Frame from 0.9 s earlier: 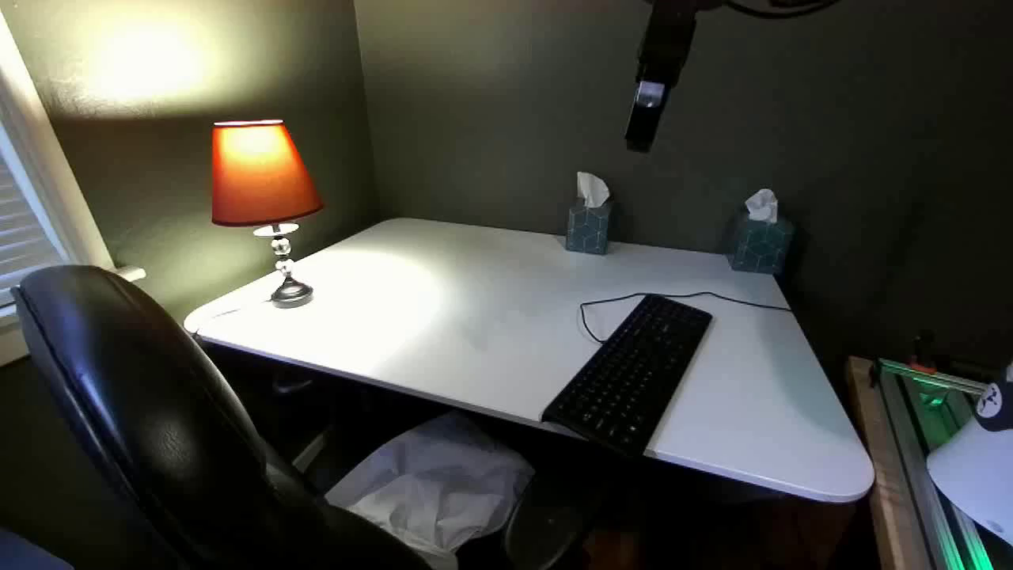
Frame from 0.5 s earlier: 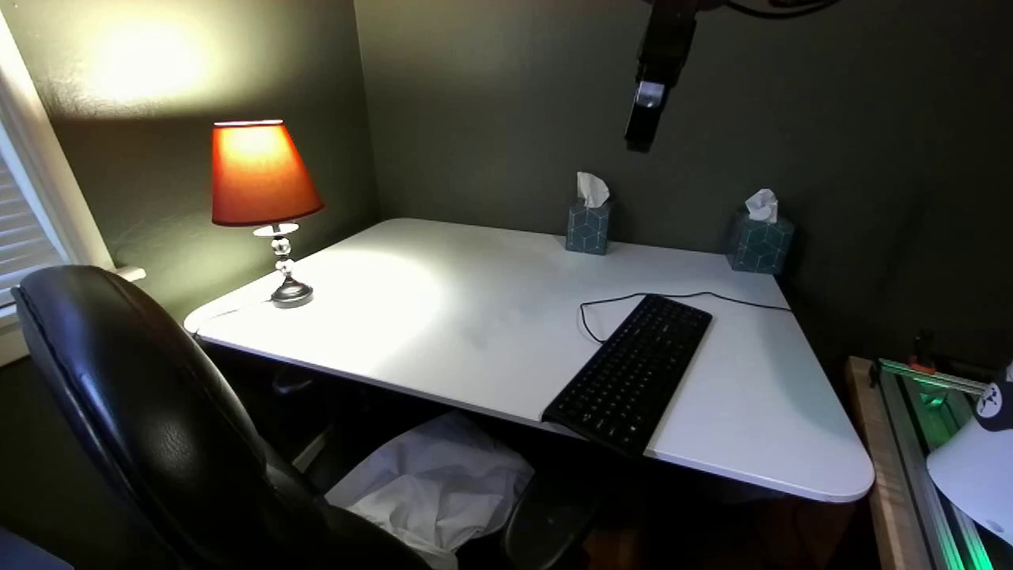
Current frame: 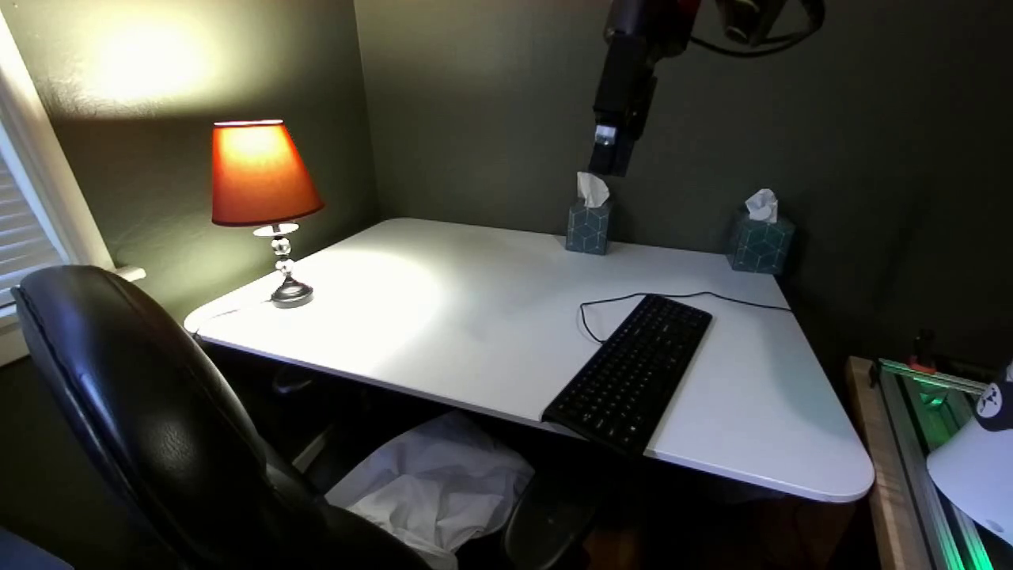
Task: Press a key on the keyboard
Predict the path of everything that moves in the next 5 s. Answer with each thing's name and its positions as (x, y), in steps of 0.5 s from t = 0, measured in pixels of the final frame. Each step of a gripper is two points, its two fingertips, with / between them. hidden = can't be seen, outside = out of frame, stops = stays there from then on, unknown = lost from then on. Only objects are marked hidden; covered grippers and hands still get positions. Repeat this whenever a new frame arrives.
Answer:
gripper: (613, 176)/(600, 175) (582, 204)/(562, 215) (610, 234)/(589, 251) (623, 244)/(601, 262) (622, 260)/(597, 276) (610, 280)/(582, 296) (603, 309)/(585, 320) (595, 330)/(593, 331) (602, 337)/(602, 337) (609, 341)/(609, 341) (611, 345)/(611, 345)

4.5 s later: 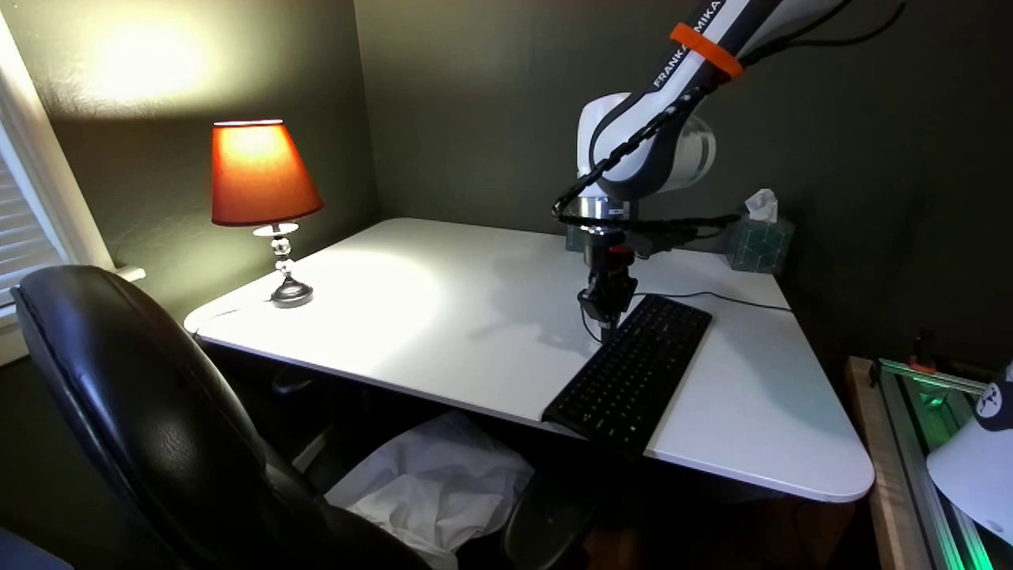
gripper: (609, 341)/(609, 341) (611, 344)/(611, 345) (609, 350)/(608, 350) (609, 355)/(608, 355) (605, 356)/(605, 356) (605, 358)/(605, 359) (603, 360)/(602, 360) (602, 362)/(602, 362) (602, 362)/(601, 362) (603, 360)/(602, 360) (600, 354)/(600, 354)

